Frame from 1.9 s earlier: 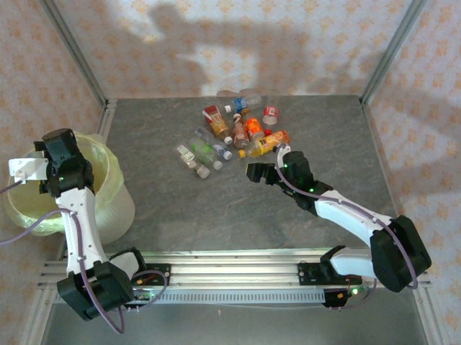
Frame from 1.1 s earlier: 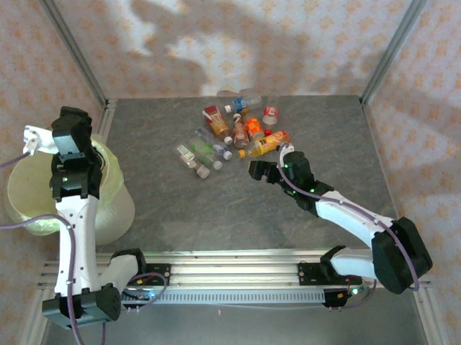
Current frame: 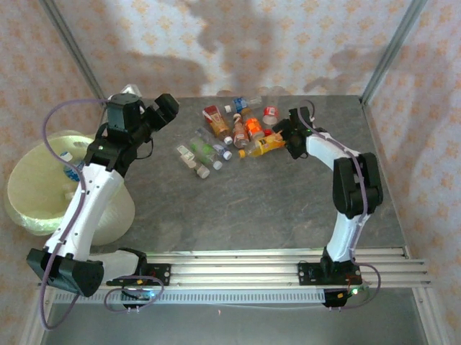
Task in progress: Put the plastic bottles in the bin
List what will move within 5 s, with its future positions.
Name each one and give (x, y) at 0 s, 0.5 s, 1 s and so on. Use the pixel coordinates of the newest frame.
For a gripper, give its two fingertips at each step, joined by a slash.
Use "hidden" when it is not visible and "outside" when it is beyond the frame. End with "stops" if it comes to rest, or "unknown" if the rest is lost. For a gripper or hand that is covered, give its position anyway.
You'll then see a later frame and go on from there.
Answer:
yellow-label juice bottle: (265, 144) (265, 147) (270, 159) (269, 154) (259, 141) (255, 139) (241, 130) (186, 126) (122, 124) (57, 123) (54, 136)
left gripper: (173, 98)/(148, 108) (169, 106)/(143, 111) (183, 111)/(161, 116) (225, 124)/(208, 122) (256, 138)/(242, 126) (261, 141)/(252, 130) (250, 132)/(240, 124) (198, 124)/(184, 125) (138, 118)/(118, 129) (77, 111)/(53, 133) (72, 127)/(48, 146)
right gripper: (288, 149)/(277, 127) (285, 150)/(274, 129) (287, 160)/(279, 144) (284, 148)/(279, 137) (267, 131)/(267, 120) (261, 127)/(263, 116) (267, 121)/(274, 113) (270, 124)/(278, 117) (271, 129)/(279, 123) (272, 134)/(281, 128) (271, 134)/(280, 129)

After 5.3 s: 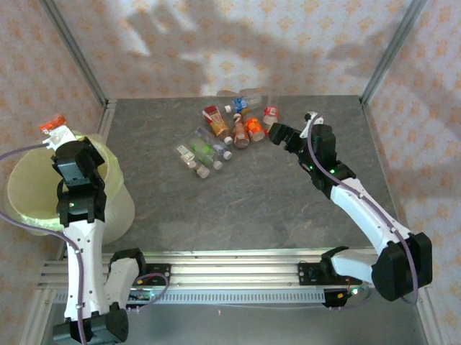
yellow-label juice bottle: (69, 146) (90, 175) (90, 176) hidden (90, 177) stops
clear white-label bottle: (192, 160) (192, 160) (192, 160) (192, 160) (192, 160) (192, 160) (188, 166) (186, 166) (184, 164) (185, 157) (188, 144)
red-label cola bottle: (271, 114) (271, 114) (271, 114) (271, 114) (271, 114) (271, 114) (271, 114) (273, 114) (277, 114) (279, 114) (281, 114)
left gripper: (85, 140)/(63, 156) (99, 143)/(58, 171) (104, 127)/(68, 146) (156, 115)/(126, 126) (197, 125)/(171, 132) (199, 142)/(173, 156) (195, 153)/(171, 169) (193, 154)/(172, 167) (190, 153)/(173, 162) (192, 145)/(175, 152) (194, 127)/(179, 134)
right gripper: (269, 133)/(278, 127) (268, 132)/(277, 126) (268, 132)/(277, 126) (273, 136)/(281, 131) (280, 143)/(288, 137) (284, 148)/(291, 141) (285, 149)/(292, 142) (283, 150)/(297, 145) (280, 152)/(303, 148) (276, 153)/(301, 148) (271, 153)/(296, 147)

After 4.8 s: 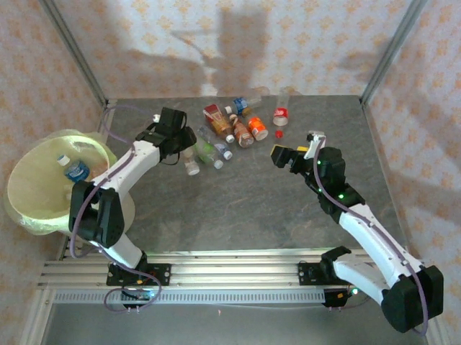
clear white-label bottle: (187, 151) (188, 134) (139, 127) hidden hidden hidden hidden hidden hidden (66, 204) (66, 204)
left gripper: (194, 137)/(178, 144) (194, 112)/(180, 119) (144, 102)/(127, 112) (95, 117)/(74, 131) (43, 156)/(39, 149) (12, 188)/(18, 157) (39, 169)/(32, 146) (95, 125)/(70, 127) (176, 100)/(150, 106) (211, 108)/(186, 114) (214, 124)/(189, 132)
right gripper: (272, 154)/(297, 148) (270, 152)/(295, 147) (269, 152)/(292, 148) (267, 153)/(283, 149) (265, 152)/(273, 147) (263, 151)/(269, 145) (265, 150)/(271, 145) (270, 151)/(275, 145) (273, 152)/(278, 146) (275, 154)/(280, 148) (276, 155)/(281, 150)

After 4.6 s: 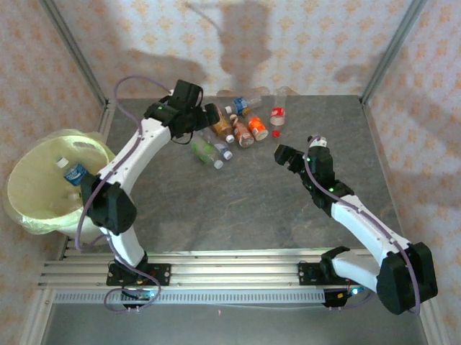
green-label bottle: (205, 153) (202, 154) (199, 155) (197, 156) (196, 153) (194, 146) (187, 133) (131, 131) (74, 129) hidden hidden
left gripper: (217, 111)/(192, 117) (213, 127)/(189, 135) (210, 143)/(186, 153) (207, 153)/(185, 163) (205, 151)/(186, 158) (204, 144)/(186, 149) (197, 129)/(179, 135) (143, 123)/(121, 137) (89, 116)/(63, 138) (52, 160)/(36, 178) (52, 165)/(42, 188)
right gripper: (275, 155)/(280, 149) (276, 156)/(281, 150) (276, 157)/(281, 151) (276, 157)/(281, 152) (274, 159)/(279, 153) (269, 162)/(274, 156) (268, 162)/(273, 157) (265, 162)/(270, 157) (261, 162)/(267, 157) (259, 161)/(264, 156) (256, 161)/(261, 156)

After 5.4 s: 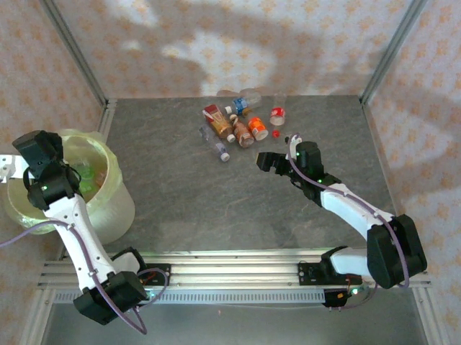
green-label bottle: (84, 178) (85, 184) (85, 189) (85, 189) hidden hidden (84, 189) stops
orange-label soda bottle: (255, 124) (255, 124) (255, 124) (255, 124) (255, 124) (255, 124) (256, 124) (259, 126) (261, 128) (262, 133) (253, 143)
left gripper: (55, 144)/(33, 194) (81, 114)/(61, 137) (95, 120)/(71, 136) (131, 101)/(103, 113) (175, 101)/(151, 108) (181, 103)/(158, 110) (187, 106)/(165, 112) (189, 108)/(166, 114) (192, 115)/(170, 120) (217, 128)/(199, 128) (242, 134)/(224, 133)
right gripper: (256, 161)/(261, 156) (256, 160)/(261, 155) (258, 159)/(263, 154) (255, 160)/(261, 154) (244, 161)/(254, 154) (246, 145)/(260, 138) (248, 129)/(266, 123) (250, 132)/(268, 128) (254, 142)/(271, 137) (255, 154)/(270, 148) (249, 165)/(264, 156)

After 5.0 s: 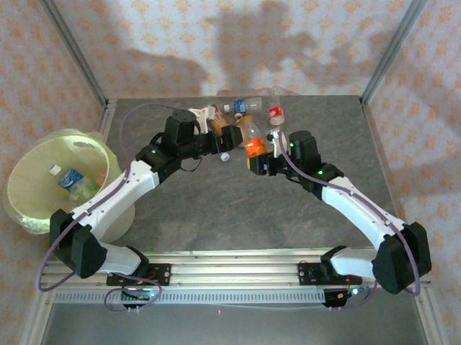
orange-label soda bottle: (254, 142) (247, 147) (243, 153) (223, 151) (171, 134) hidden hidden hidden (91, 183) stops
left gripper: (241, 134)/(223, 133) (254, 142)/(240, 139) (251, 146)/(237, 145) (233, 145)/(217, 146) (153, 127)/(135, 139) (93, 138)/(75, 154) (81, 156)/(58, 180) (94, 149)/(60, 176) (105, 138)/(73, 152) (125, 127)/(93, 137) (143, 121)/(111, 131)
right gripper: (249, 165)/(264, 156) (243, 170)/(259, 160) (242, 176)/(259, 162) (245, 180)/(265, 163) (262, 172)/(280, 160) (271, 168)/(277, 161) (271, 169)/(276, 163) (269, 171)/(274, 164) (268, 170)/(273, 164) (267, 168)/(272, 161) (268, 166)/(273, 159)

